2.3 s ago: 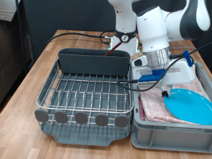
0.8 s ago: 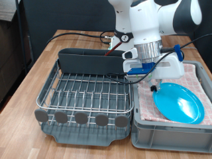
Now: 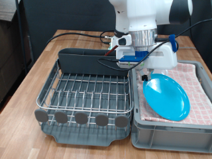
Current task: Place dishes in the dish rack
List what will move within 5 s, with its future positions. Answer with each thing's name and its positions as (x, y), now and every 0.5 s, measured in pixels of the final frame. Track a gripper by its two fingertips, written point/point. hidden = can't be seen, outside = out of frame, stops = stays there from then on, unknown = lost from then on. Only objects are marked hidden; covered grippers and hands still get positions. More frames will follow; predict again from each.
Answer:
blue plate: (167, 97) (165, 85) (163, 75) (162, 68) (154, 60) (130, 51) (107, 49) (84, 50) (66, 50) (68, 50) (67, 53)
gripper: (146, 80)/(147, 80) (145, 67)/(146, 67) (145, 56)/(145, 57) (147, 46)/(147, 46) (148, 43)/(148, 43) (124, 27)/(124, 28) (102, 16)/(103, 16) (73, 17)/(74, 18) (61, 25)/(61, 25) (65, 25)/(66, 25) (64, 27)/(64, 27)

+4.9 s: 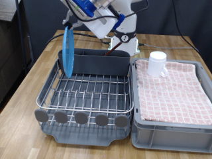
blue plate: (68, 52) (62, 56) (59, 62) (60, 68) (61, 73) (62, 76) (62, 79) (57, 84) stops
gripper: (65, 27)/(66, 27) (60, 32)/(60, 32) (57, 39)/(57, 39) (57, 45)/(58, 46) (59, 50)/(59, 50) (59, 54)/(60, 54) (59, 57)/(60, 57) (54, 54)/(64, 61) (52, 52)/(71, 63) (50, 42)/(74, 51) (52, 23)/(78, 32)

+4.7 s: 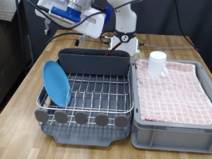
gripper: (49, 36)/(74, 45) (55, 16)/(81, 26) (78, 23)/(103, 27) (110, 25)/(135, 27) (120, 26)/(143, 26) (149, 23)/(171, 23) (166, 25)/(186, 26) (163, 43)/(181, 43) (165, 49)/(181, 49) (174, 53)/(189, 50) (174, 60)/(188, 58)

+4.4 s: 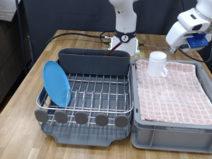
white mug: (157, 64) (157, 64) (157, 64) (157, 64) (157, 64) (157, 64) (158, 64) (159, 64) (163, 59) (165, 55) (155, 56)
gripper: (172, 52)/(187, 49) (175, 58)/(189, 56) (169, 65)/(183, 62) (165, 69)/(179, 65) (162, 70)/(176, 65) (160, 70)/(174, 66) (162, 69)/(169, 67) (165, 69)/(166, 69) (170, 64)/(171, 64) (172, 58)/(174, 58) (163, 60)/(165, 60)

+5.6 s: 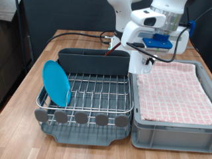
white mug: (140, 61) (140, 67) (137, 72) (133, 76) (130, 85) (129, 95) (127, 105) (125, 116) (122, 125) (121, 129) (121, 129)
gripper: (146, 64)/(148, 64) (145, 72)/(148, 72) (142, 74)/(145, 75) (135, 78)/(138, 78) (132, 87)/(135, 87) (131, 98)/(134, 98) (129, 108)/(131, 109) (126, 120)/(129, 120) (127, 130)/(129, 130) (127, 125)/(144, 124) (118, 116)/(147, 118)

